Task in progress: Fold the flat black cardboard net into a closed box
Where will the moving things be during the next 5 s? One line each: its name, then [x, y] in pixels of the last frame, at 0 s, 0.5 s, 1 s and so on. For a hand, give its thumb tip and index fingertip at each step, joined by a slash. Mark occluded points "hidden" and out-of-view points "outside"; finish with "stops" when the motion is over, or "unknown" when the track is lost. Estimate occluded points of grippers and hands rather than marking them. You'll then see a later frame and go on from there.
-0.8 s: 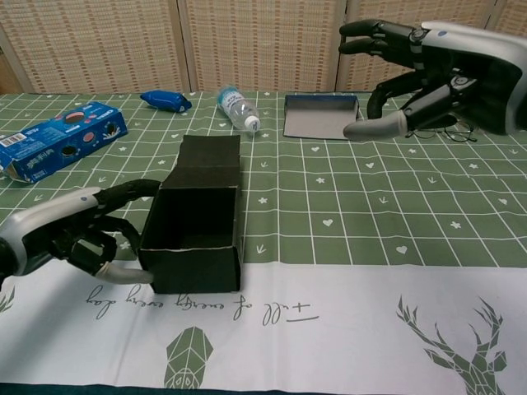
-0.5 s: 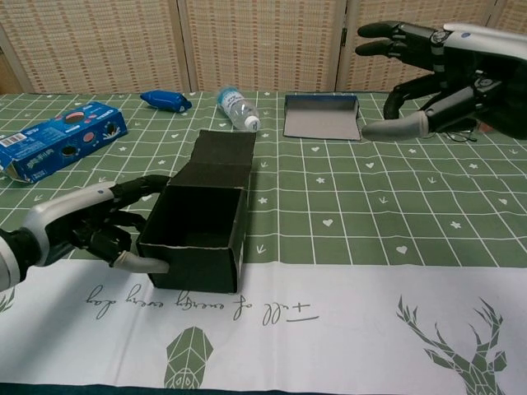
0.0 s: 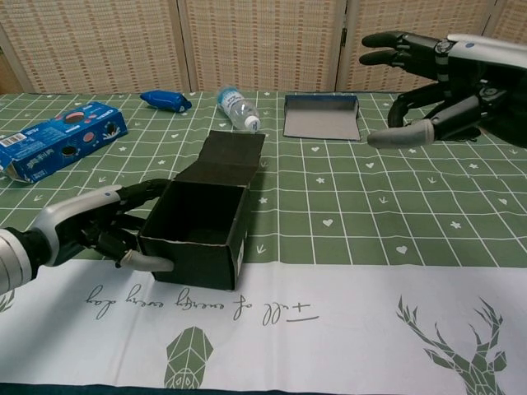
black cardboard box: [203, 216] [207, 207] [221, 182] [233, 175] [202, 209] [189, 186] [182, 192] [180, 196] stops
left robot hand: [171, 266]/[175, 184] [176, 256]/[176, 181] [175, 236]/[183, 147] [180, 256]/[196, 160] [158, 231]/[178, 159] [153, 207]/[160, 142] [135, 212]/[135, 139] [112, 212]/[110, 133] [87, 206]/[87, 125] [75, 195]/[74, 110] [41, 192]/[46, 92]
right robot hand: [368, 140]/[362, 41] [367, 162]/[365, 82] [321, 190]/[324, 123] [263, 158]/[260, 99] [198, 126]/[221, 56] [188, 179]/[184, 96] [189, 192]/[176, 116] [198, 203]/[176, 135] [209, 208]/[183, 153] [210, 204]/[190, 162] [306, 176]/[289, 134]

